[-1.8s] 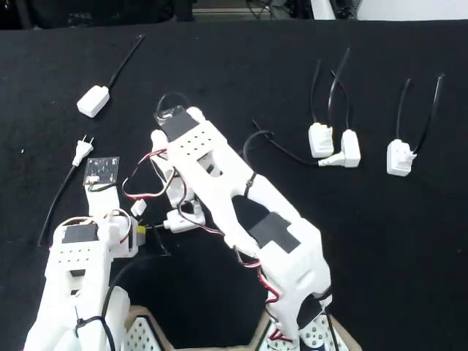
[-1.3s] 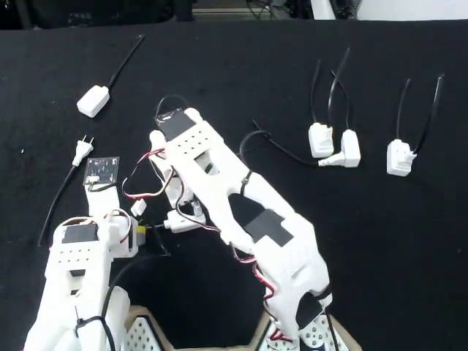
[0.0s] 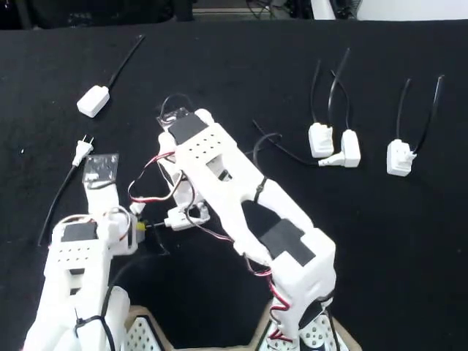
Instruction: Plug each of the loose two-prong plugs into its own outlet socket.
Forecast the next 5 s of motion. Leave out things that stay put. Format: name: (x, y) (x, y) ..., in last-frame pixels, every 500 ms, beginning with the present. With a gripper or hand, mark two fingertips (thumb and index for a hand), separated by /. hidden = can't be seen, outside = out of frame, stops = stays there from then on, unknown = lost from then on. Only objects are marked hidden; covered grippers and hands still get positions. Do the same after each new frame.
white two-prong plug with black cord: (203, 211) (244, 208) (265, 214) (264, 216) (250, 218) (213, 216) (207, 213) (203, 216) stops
left gripper: (143, 229)/(136, 224) (173, 189)/(162, 184) (184, 199)/(173, 195) (180, 209)/(172, 205) (161, 209)/(153, 204) (138, 230)/(132, 224) (134, 229)/(127, 224) stops
right gripper: (197, 209)/(208, 203) (238, 206)/(250, 202) (259, 212)/(271, 209) (258, 213)/(270, 210) (244, 215)/(256, 211) (207, 213)/(218, 207) (201, 210)/(212, 204) (197, 214)/(208, 208) stops

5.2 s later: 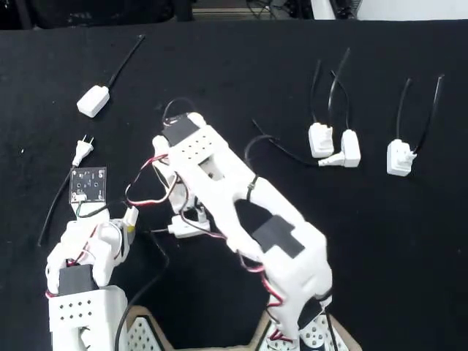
white outlet socket with black cord: (189, 225) (189, 225) (189, 225) (190, 226) (191, 227) (190, 225) (188, 227) (190, 231) (192, 232) (193, 233) (195, 237)
white two-prong plug with black cord: (201, 215) (201, 215) (201, 215) (202, 217) (204, 219) (202, 216) (201, 218) (201, 223) (203, 225) (204, 227) hidden
left gripper: (134, 229)/(127, 224) (134, 229)/(127, 224) (134, 229)/(127, 224) (134, 229)/(127, 224) (133, 229)/(127, 224) (133, 229)/(127, 224) (131, 229)/(124, 224) (128, 229)/(121, 224) (121, 228)/(115, 223) (114, 227)/(106, 223) (108, 226)/(101, 222)
right gripper: (195, 213)/(206, 207) (195, 213)/(206, 207) (195, 213)/(206, 207) (196, 215)/(207, 209) (198, 218)/(209, 212) (196, 215)/(207, 210) (195, 217)/(206, 211) (197, 223)/(208, 216) (200, 226)/(209, 216) (203, 230)/(207, 215) (203, 240)/(206, 222)

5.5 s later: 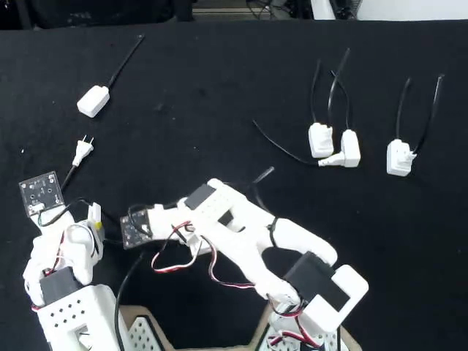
white outlet socket with black cord: (197, 241) (241, 152) (284, 122) (289, 128) (294, 133) hidden hidden (297, 135) stops
left gripper: (102, 225)/(95, 222) (102, 225)/(94, 222) (102, 225)/(94, 222) (102, 225)/(94, 222) (102, 225)/(94, 222) (102, 225)/(94, 222) (102, 225)/(94, 222) (104, 225)/(96, 221) (101, 214)/(94, 211) (75, 140)/(64, 137) (91, 118)/(75, 111)
right gripper: (203, 250)/(205, 230) (234, 159)/(254, 149) (273, 124)/(295, 121) (278, 128)/(301, 127) (283, 133)/(307, 133) (275, 117)/(304, 116) (264, 96)/(299, 94) (222, 163)/(250, 150) (207, 227)/(227, 210) (202, 233)/(219, 216) (202, 233)/(219, 216)

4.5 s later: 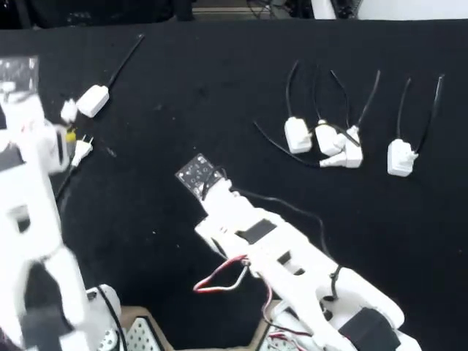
white outlet socket with black cord: (94, 101) (94, 101) (94, 102) (96, 104) (98, 106) (91, 104) (89, 108) (104, 122) (104, 115) (105, 139) (121, 212)
left gripper: (75, 140)/(64, 137) (91, 118)/(75, 111) (102, 105)/(83, 97) (106, 108)/(86, 99) (110, 110)/(89, 101) (102, 107)/(81, 100) (102, 112)/(80, 104) (117, 132)/(95, 122) (118, 117)/(94, 111) (121, 135)/(95, 131) (138, 208)/(111, 204)
human hand: outside outside outside outside (19, 349)/(35, 315) (25, 345)/(31, 305) (26, 346)/(12, 320) outside outside outside outside

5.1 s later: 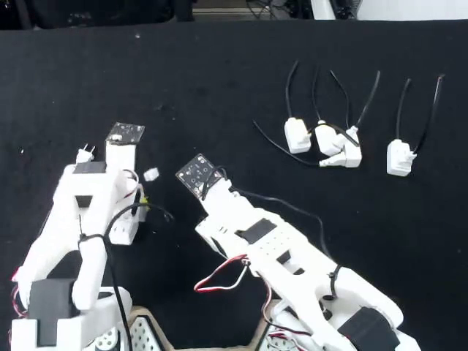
white outlet socket with black cord: (125, 225) (129, 232) (137, 232) (149, 218) (145, 216) (161, 223) (173, 216) (184, 209) (186, 205) stops
left gripper: (143, 222)/(116, 218) (125, 231)/(90, 219) (130, 244)/(93, 230) (156, 243)/(121, 227) (124, 215)/(88, 206) (148, 233)/(113, 222) (165, 229)/(129, 219) (181, 225)/(145, 216) (138, 194)/(95, 187) (80, 174)/(57, 156) (83, 166)/(64, 152)
right gripper: (202, 233)/(219, 216) (202, 233)/(219, 216) (213, 224)/(232, 209) (231, 208)/(252, 197) (235, 205)/(256, 195) stops

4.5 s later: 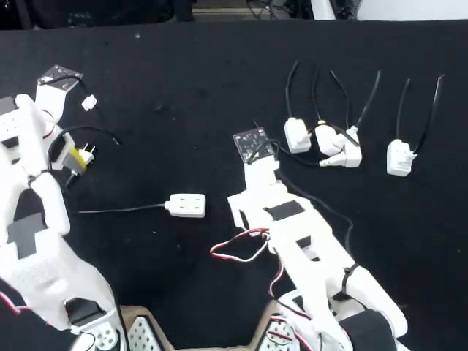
white two-prong plug with black cord: (83, 159) (82, 155) (80, 150) (75, 139) (94, 153) (145, 178) (222, 202) (254, 197) stops
left gripper: (80, 174)/(57, 156) (83, 166)/(64, 152) (85, 157)/(70, 147) (81, 144)/(69, 137) (104, 151)/(90, 146) (158, 178)/(142, 173) (223, 201)/(206, 194) (228, 182)/(205, 175) (188, 191)/(173, 186) (156, 199)/(146, 195) (156, 199)/(146, 195)
right gripper: (235, 205)/(256, 195) (235, 205)/(256, 195) (235, 205)/(256, 195) (235, 205)/(256, 195) (238, 197)/(263, 187) (277, 189)/(306, 183) (329, 188)/(359, 188) (313, 196)/(342, 195) (270, 198)/(298, 196) (237, 200)/(263, 196) (242, 197)/(259, 194)

